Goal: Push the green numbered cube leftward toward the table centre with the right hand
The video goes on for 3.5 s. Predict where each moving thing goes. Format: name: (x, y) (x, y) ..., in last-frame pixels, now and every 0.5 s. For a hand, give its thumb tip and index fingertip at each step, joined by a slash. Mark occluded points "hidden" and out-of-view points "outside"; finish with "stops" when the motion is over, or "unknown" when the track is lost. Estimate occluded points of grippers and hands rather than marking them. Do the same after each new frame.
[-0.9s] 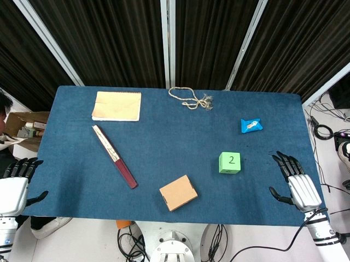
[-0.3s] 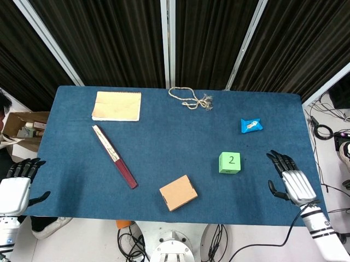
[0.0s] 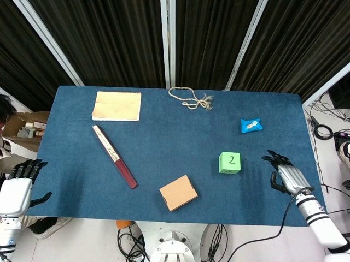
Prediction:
green numbered cube: (230, 163) (229, 162) (224, 161) (216, 160) (208, 161) (205, 164) stops
right robot hand: (273, 172)/(261, 158) (256, 167)/(243, 156) (244, 163)/(234, 153) (226, 159)/(216, 149) (206, 152)/(199, 143) (191, 155)/(187, 144) (192, 161)/(185, 149) (201, 158)/(186, 142)
human hand: outside outside outside (25, 223)/(37, 219) (28, 224)/(37, 221) (53, 245)/(65, 247) (71, 219)/(77, 226) outside

